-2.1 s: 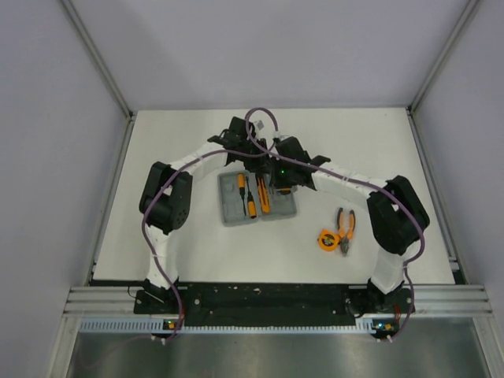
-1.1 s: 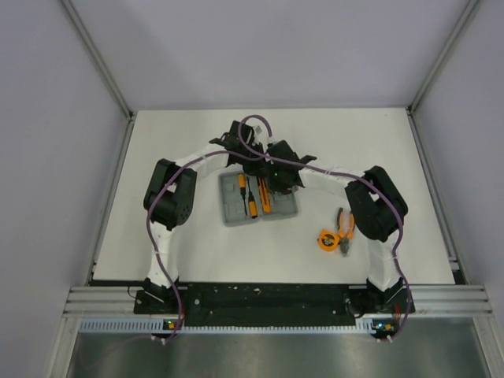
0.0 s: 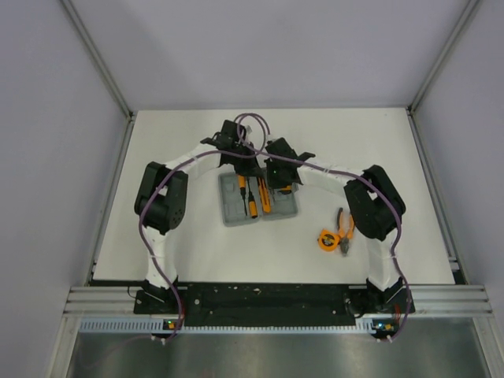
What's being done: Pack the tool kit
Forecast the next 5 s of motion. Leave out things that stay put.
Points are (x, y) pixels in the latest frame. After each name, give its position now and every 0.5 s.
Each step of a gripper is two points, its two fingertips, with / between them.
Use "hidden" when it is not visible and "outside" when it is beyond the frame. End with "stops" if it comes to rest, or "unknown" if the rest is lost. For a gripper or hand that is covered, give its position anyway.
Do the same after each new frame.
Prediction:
orange tape measure: (328, 240) (328, 240) (328, 240) (328, 240) (328, 240) (328, 240) (328, 240) (328, 240) (328, 240) (326, 239) (310, 218)
robot's left gripper: (260, 175)/(262, 174) (247, 175)/(249, 175) (235, 181)/(237, 180) (230, 180)/(231, 180) (229, 181)/(230, 180) (228, 180)/(230, 179) (224, 179)/(229, 176) (222, 191)/(230, 186) stops
robot's right gripper: (270, 187)/(270, 187) (269, 187)/(270, 187) (264, 186)/(266, 185) (262, 194)/(263, 194) (261, 196)/(261, 196) (262, 191)/(262, 191) (278, 186)/(292, 185) (313, 229)/(340, 234) (317, 229)/(342, 240) (319, 234)/(337, 243) (314, 225)/(330, 231)

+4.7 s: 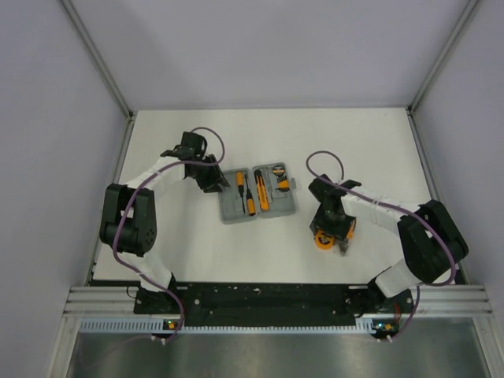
orange tape measure: (324, 239) (298, 200) (275, 168) (278, 186) (281, 198) (283, 204) stops
robot's left gripper: (222, 190)/(228, 185) (219, 189)/(225, 185) (215, 190)/(221, 186) (218, 197)/(224, 193) (221, 200)/(225, 197) stops
robot's right gripper: (318, 234)/(334, 241) (299, 194)/(315, 199) (266, 167)/(281, 167) (270, 188)/(284, 187) (274, 199)/(289, 197) (275, 203)/(290, 200) (277, 204)/(293, 201) (278, 203)/(297, 199) (277, 200)/(288, 196) stops

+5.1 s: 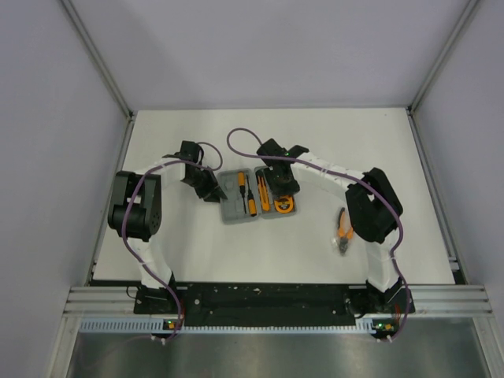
orange-handled pliers: (346, 231) (346, 231) (346, 231) (346, 231) (346, 231) (346, 231) (346, 231) (346, 231) (342, 228) (325, 208) (259, 183)
robot's left gripper: (222, 201)/(226, 198) (222, 201)/(226, 198) (222, 201)/(226, 198) (222, 201)/(226, 198) (222, 201)/(226, 198) (221, 201)/(226, 197) (214, 191)/(229, 181) (214, 191)/(228, 181) (215, 191)/(228, 181) (214, 191)/(228, 181) (204, 188)/(217, 178)
robot's right gripper: (279, 201)/(289, 197) (276, 203)/(285, 200) (275, 198)/(284, 195) (280, 200)/(290, 197) (284, 203)/(289, 202) (284, 201)/(290, 199) (331, 195)/(343, 198) (349, 216)/(357, 219) (351, 224)/(355, 225) (339, 206)/(339, 207) (270, 168)/(271, 168)

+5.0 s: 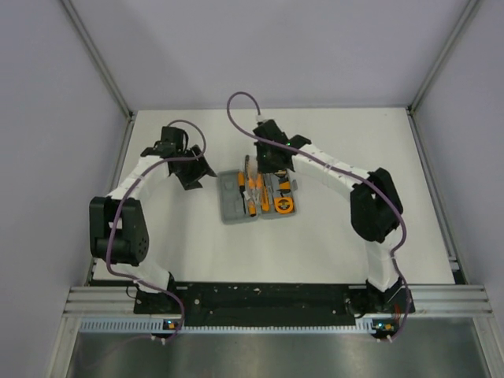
grey tool case: (257, 194) (257, 194) (257, 194) (261, 194) (261, 193) (262, 193) (263, 192) (265, 193) stops
orange tape measure: (284, 205) (284, 205) (284, 205) (289, 203) (290, 201) (290, 201) (291, 200) (294, 200) (297, 201) stops
orange-handled pliers: (254, 181) (235, 191) (232, 195) (235, 196) (236, 195) (236, 195) (237, 195) (239, 196) (242, 198) stops
robot's left gripper: (202, 185)/(215, 176) (206, 191)/(218, 181) (215, 192)/(228, 181) (225, 194)/(231, 189) (222, 194)/(232, 185) (222, 190)/(228, 186) (224, 190)/(228, 187) (227, 192)/(230, 189) (230, 193)/(234, 190) (229, 189)/(234, 186) (237, 196)/(239, 195)
robot's right gripper: (261, 170)/(262, 170) (241, 181)/(242, 181) (237, 186)/(238, 186) (237, 188)/(241, 187) (238, 187)/(244, 186) (239, 187)/(243, 187) (240, 188)/(243, 188) (243, 189)/(245, 189) (246, 190)/(249, 189) (244, 183)/(250, 181) (248, 195)/(252, 194)

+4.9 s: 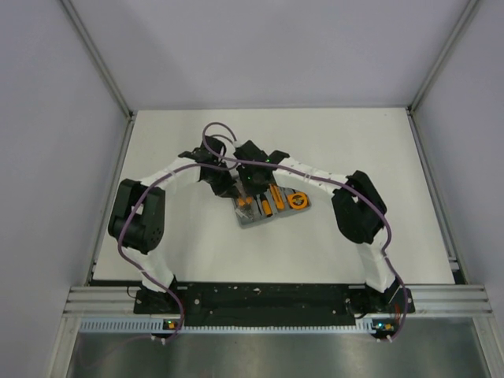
robot's right gripper: (247, 195)/(252, 193) (247, 194)/(250, 194) (246, 199)/(248, 199) (249, 194)/(252, 194) (246, 188)/(248, 188) (247, 192)/(249, 191) (247, 192)/(249, 191) (247, 192)/(250, 192) (249, 193)/(253, 193) (250, 188)/(255, 188) (252, 183)/(257, 182)

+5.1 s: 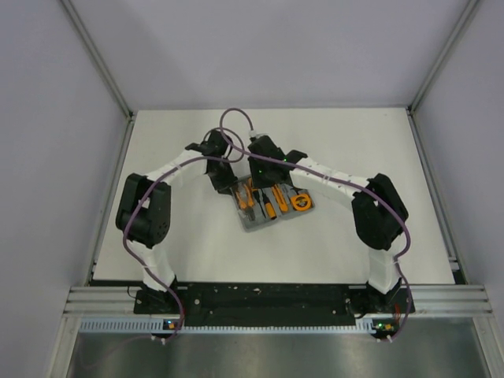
robot's left gripper: (232, 193)/(237, 191) (217, 191)/(219, 189) (215, 190)/(217, 188) (216, 189)/(218, 188) (215, 191)/(216, 189) (213, 193)/(216, 190) (205, 192)/(219, 181) (202, 189)/(219, 175) (206, 188)/(223, 173) (215, 194)/(230, 180) (227, 201)/(237, 190)
robot's right gripper: (252, 185)/(257, 185) (239, 192)/(241, 191) (238, 197)/(239, 197) (238, 198)/(238, 198) (238, 199)/(238, 199) (239, 200)/(241, 199) (245, 209)/(259, 202) (243, 225)/(253, 216) (242, 233)/(248, 227) (244, 227)/(244, 227) (235, 224)/(236, 224)

